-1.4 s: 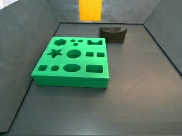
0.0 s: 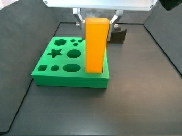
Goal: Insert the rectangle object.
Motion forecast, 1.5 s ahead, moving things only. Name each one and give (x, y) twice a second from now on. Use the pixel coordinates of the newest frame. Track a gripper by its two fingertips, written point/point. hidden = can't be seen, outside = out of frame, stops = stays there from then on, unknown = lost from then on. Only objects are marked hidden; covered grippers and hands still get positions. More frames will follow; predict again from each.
orange rectangular block: (96, 45) (100, 45) (97, 51) (94, 57)
green shape-sorter board: (73, 61) (73, 61) (71, 62) (69, 64)
robot gripper: (84, 39)/(109, 40) (87, 39)/(112, 40) (86, 46)/(109, 46) (83, 55)/(104, 54)

